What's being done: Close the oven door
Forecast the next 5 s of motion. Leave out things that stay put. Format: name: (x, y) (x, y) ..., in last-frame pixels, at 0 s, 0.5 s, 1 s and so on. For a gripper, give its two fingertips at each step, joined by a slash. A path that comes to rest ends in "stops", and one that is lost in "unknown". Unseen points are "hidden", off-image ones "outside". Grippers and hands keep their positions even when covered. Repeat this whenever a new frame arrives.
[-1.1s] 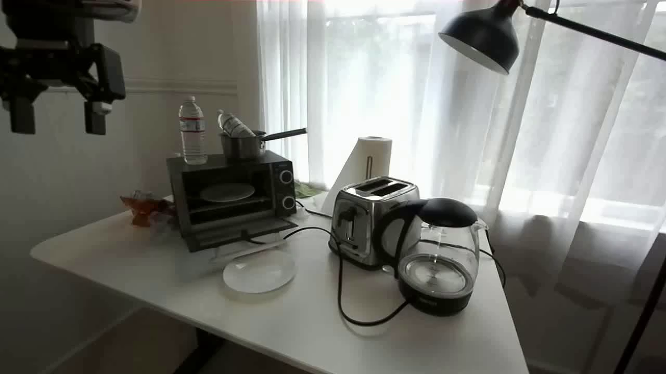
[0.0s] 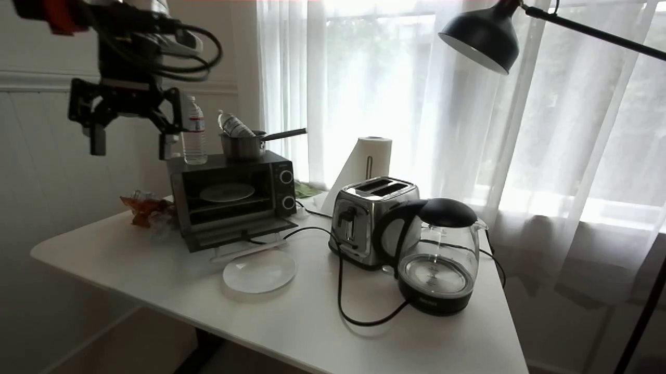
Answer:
toaster oven door: (241, 233) (241, 233) (241, 233) (241, 233) (241, 233) (241, 233) (241, 233) (241, 233) (241, 233) (237, 221) (234, 210)
gripper: (165, 160)/(105, 156) (246, 189)/(197, 188) (277, 206)/(236, 208) (280, 222)/(239, 223) (283, 247)/(246, 249) (272, 245)/(238, 249) (268, 242)/(236, 246) (269, 243)/(238, 249) (270, 241)/(240, 247) (264, 221)/(233, 226) (251, 197)/(220, 200)

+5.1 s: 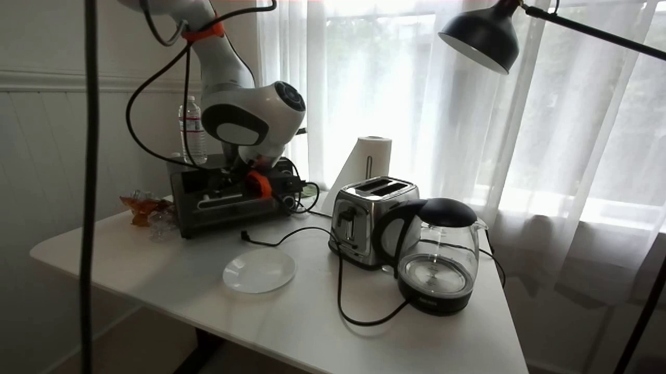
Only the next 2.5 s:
gripper: (250, 194)/(219, 198) (248, 190)/(216, 193) (246, 187)/(215, 191) (227, 173)/(196, 180) (222, 157)/(191, 164) (248, 147)/(213, 151)

